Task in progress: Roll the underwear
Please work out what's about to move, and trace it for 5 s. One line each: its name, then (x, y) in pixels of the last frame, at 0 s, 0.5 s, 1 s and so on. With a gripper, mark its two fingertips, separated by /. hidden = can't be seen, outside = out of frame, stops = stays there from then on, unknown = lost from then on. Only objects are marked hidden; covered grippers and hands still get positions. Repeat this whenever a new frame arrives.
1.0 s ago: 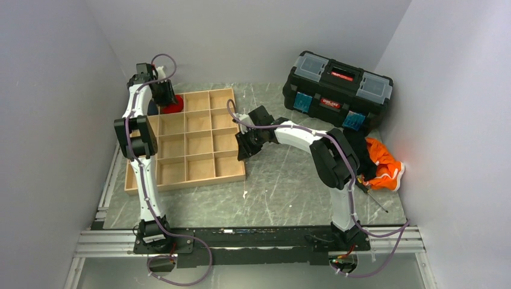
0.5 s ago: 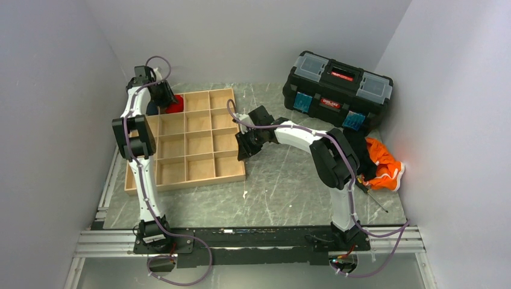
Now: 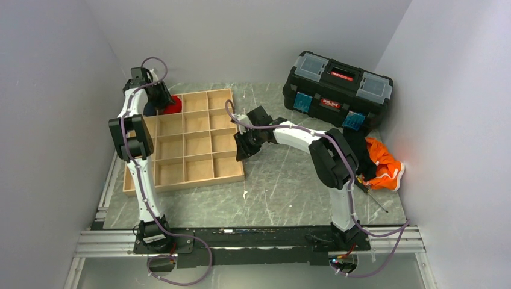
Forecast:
robot's left gripper: (170, 107)/(175, 104) (166, 108)/(177, 103) (164, 107)/(178, 101) (160, 98)/(177, 94) (158, 90)/(174, 90) (163, 102)/(178, 105) (159, 101)/(175, 106) (154, 101)/(170, 106) (157, 99)/(176, 104) (153, 86)/(173, 88) (135, 122)/(155, 123)
robot's right gripper: (237, 160)/(240, 158) (236, 161)/(239, 158) (235, 161)/(238, 158) (235, 161)/(238, 158) (235, 161)/(238, 158) (235, 161)/(238, 158) (235, 161)/(238, 158) (235, 161)/(238, 158) (235, 160)/(238, 157) (257, 140)/(260, 138) (260, 143)/(264, 140)

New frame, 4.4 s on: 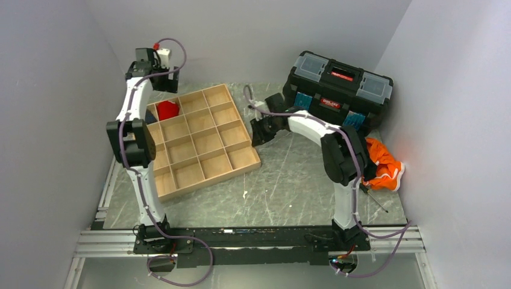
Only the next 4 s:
wooden compartment tray: (192, 139) (192, 139) (192, 139) (190, 135) (187, 130) stops
red rolled underwear: (167, 109) (167, 109) (167, 109) (171, 104) (177, 97) stops
navy rolled underwear: (146, 116) (146, 116) (146, 116) (150, 108) (155, 98) stops
robot's left gripper: (156, 86)/(176, 90) (136, 112)/(157, 113) (131, 158)/(146, 158) (137, 155)/(139, 155) (134, 138)/(136, 139) (130, 135)/(141, 138) (124, 135)/(147, 137) (135, 143)/(160, 147) (155, 146)/(176, 155)
robot's right gripper: (252, 145)/(255, 143) (260, 140)/(264, 137) (260, 147)/(264, 144) (260, 148)/(263, 146) (261, 149)/(265, 146) (268, 147)/(279, 137) (293, 143)/(310, 131) (308, 150)/(328, 138) (316, 155)/(339, 145)

